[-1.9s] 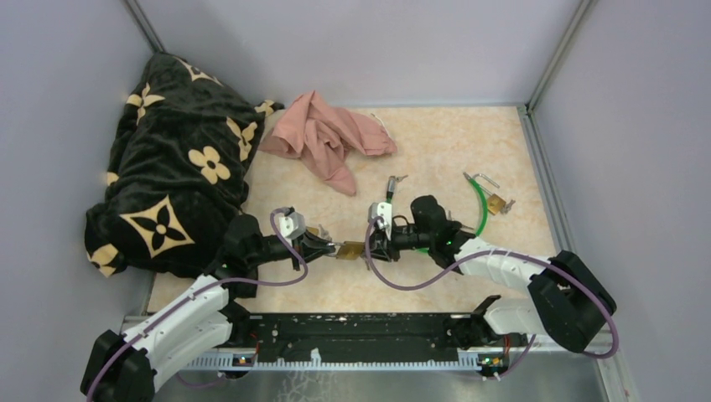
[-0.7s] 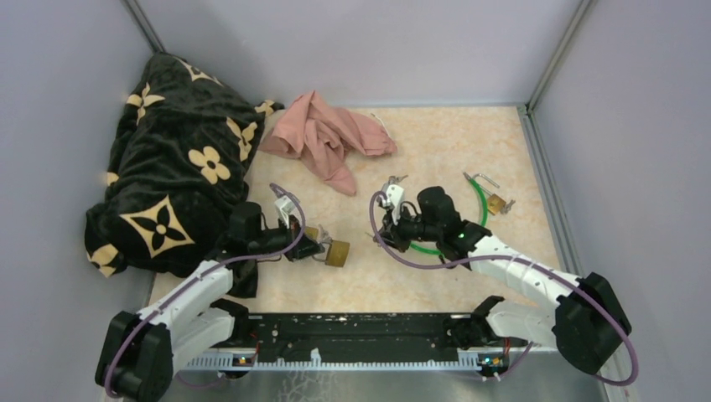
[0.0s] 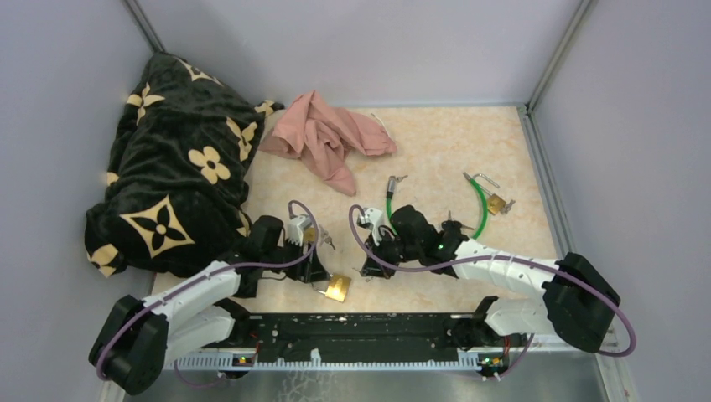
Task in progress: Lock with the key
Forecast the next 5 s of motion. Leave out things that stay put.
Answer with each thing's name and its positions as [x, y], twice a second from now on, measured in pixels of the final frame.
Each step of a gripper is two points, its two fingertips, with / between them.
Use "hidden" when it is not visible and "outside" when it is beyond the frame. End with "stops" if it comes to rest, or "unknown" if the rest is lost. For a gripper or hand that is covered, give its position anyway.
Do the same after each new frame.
black padlock: [450, 247] [450, 247] [450, 247] [450, 247] [450, 247] [449, 247] [441, 237] [436, 218] [435, 204] [405, 213] [364, 246]
black-headed key: [450, 222] [450, 222] [450, 222] hidden hidden hidden hidden hidden [433, 180] [395, 194] [342, 235]
green cable lock: [437, 217] [437, 217] [437, 217] [437, 217] [437, 217] [436, 217] [432, 210] [428, 200] [428, 200] [429, 208] [429, 208]
robot's left gripper: [317, 271]/[330, 275] [298, 234]/[320, 239] [288, 222]/[310, 224] [284, 218]/[305, 219] [284, 214]/[303, 216] [284, 214]/[303, 216] [285, 214]/[304, 216] [286, 213]/[304, 216] [291, 214]/[308, 219] [298, 215]/[312, 227] [315, 222]/[313, 254]
robot's right gripper: [361, 272]/[361, 272] [355, 280]/[355, 280] [351, 276]/[355, 272] [393, 222]/[422, 213] [435, 233]/[464, 229] [440, 243]/[463, 239] [442, 242]/[459, 239] [426, 210]/[444, 203] [447, 190]/[467, 188] [394, 210]/[406, 197] [354, 256]/[356, 237]

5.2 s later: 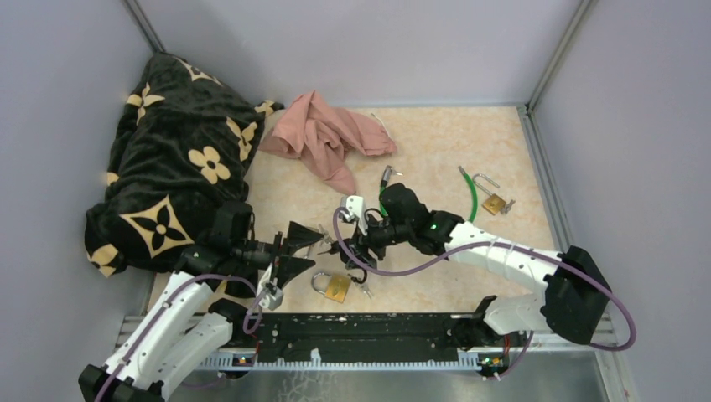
robot's left gripper: [323, 238]/[316, 262] [342, 256]/[328, 274] [342, 262]/[332, 273] [342, 263]/[336, 269] [344, 252]/[340, 259] [343, 243]/[340, 252] [343, 239]/[342, 251] [340, 229]/[342, 239] [333, 226]/[335, 234] [326, 225]/[328, 234] [326, 226]/[328, 236]
robot's right gripper: [346, 264]/[348, 245] [335, 273]/[336, 255] [332, 277]/[331, 258] [332, 276]/[331, 257] [343, 269]/[346, 234] [360, 264]/[365, 240] [357, 252]/[358, 247] [358, 231]/[359, 230] [358, 231]/[373, 198] [353, 244]/[358, 220] [345, 241]/[346, 228]

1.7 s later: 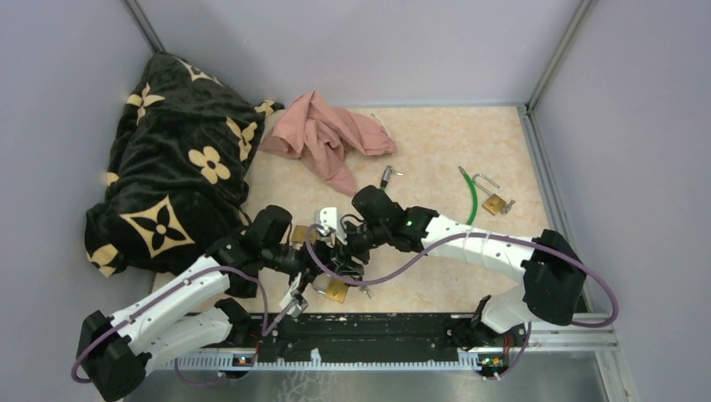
black padlock: [349, 265] [350, 262] [351, 259] [351, 256] [352, 253] [353, 250] [354, 247] [355, 244] [356, 241] [357, 238] [357, 235]
robot's left gripper: [343, 259]/[338, 265] [344, 246]/[340, 254] [343, 242]/[341, 252] [342, 237]/[343, 249] [339, 226]/[341, 235] [327, 224]/[329, 233] [326, 225]/[327, 235] [325, 226]/[327, 236] [328, 231]/[330, 242] [335, 236]/[336, 246] [330, 238]/[331, 249]
robot's right gripper: [333, 274]/[333, 252] [356, 261]/[362, 229] [358, 261]/[362, 245] [359, 244]/[359, 243] [357, 229]/[363, 214] [359, 241]/[370, 210] [349, 244]/[352, 227] [344, 234]/[344, 233] [347, 233]/[347, 232] [351, 236]/[352, 235] [357, 254]/[362, 219]

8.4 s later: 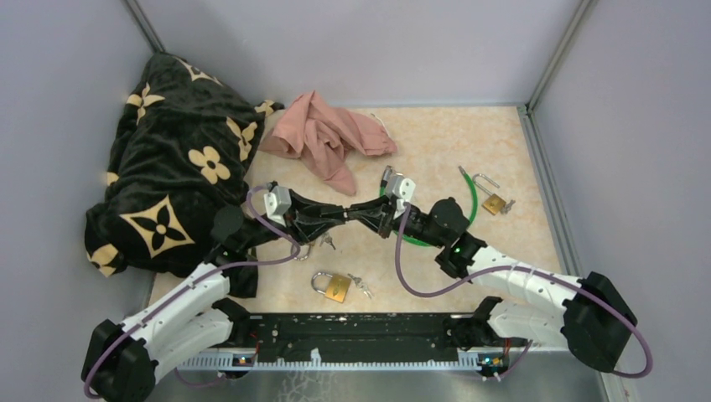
black padlock: [363, 214] [365, 220] [367, 226] [369, 231] [370, 237] [372, 243] [374, 248] [376, 254] [378, 260] stops
black-headed key: [343, 214] [345, 220] [347, 226] [348, 232] [350, 238] [352, 243] [353, 249] [355, 255] [357, 261] stops
robot's left gripper: [339, 209]/[342, 220] [344, 213]/[347, 223] [349, 223]/[351, 234] [353, 233]/[354, 245] [354, 243]/[353, 255] [356, 246]/[355, 258] [359, 249]/[358, 261] [355, 253]/[354, 265] stops
robot's right gripper: [346, 212]/[346, 210] [346, 215]/[348, 213] [346, 225]/[347, 223] [348, 238]/[349, 235] [352, 250]/[352, 247] [352, 254]/[352, 251] [354, 256]/[354, 253] [356, 259]/[357, 252] [363, 268]/[366, 239] [360, 269]/[361, 249] [359, 258]/[359, 257]

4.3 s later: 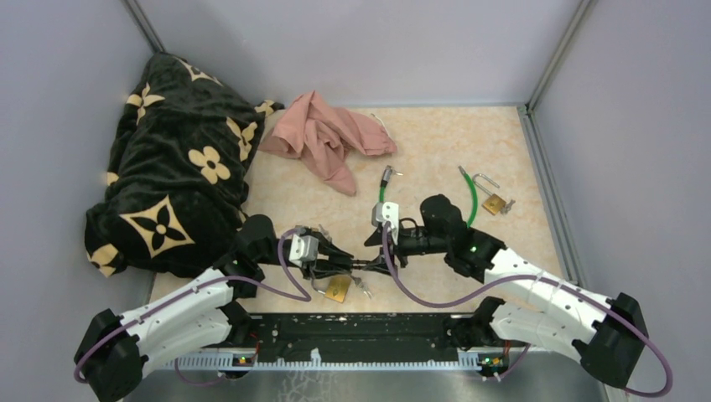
black padlock: [379, 263] [378, 261] [377, 258] [376, 255] [376, 253] [375, 250] [374, 248] [373, 245] [372, 243] stops
black-headed key: [358, 264] [357, 262] [357, 259] [356, 256] [356, 254] [355, 251] [355, 248] [354, 245] [354, 243] stops
robot's left gripper: [353, 259]/[352, 271] [353, 257]/[352, 269] [352, 246]/[351, 272] [350, 248]/[350, 264] [349, 246]/[349, 257] [349, 242]/[349, 254] [351, 231]/[351, 243] [357, 240]/[356, 252] [357, 234]/[356, 247] [355, 230]/[355, 242] [349, 220]/[349, 233]
robot's right gripper: [362, 266]/[364, 244] [358, 263]/[358, 261] [364, 251]/[364, 249] [362, 250]/[362, 248] [358, 247]/[358, 245] [354, 244]/[354, 242] [349, 241]/[350, 240] [357, 248]/[357, 246] [357, 241]/[357, 239] [357, 233]/[357, 232] [350, 224]/[350, 223]

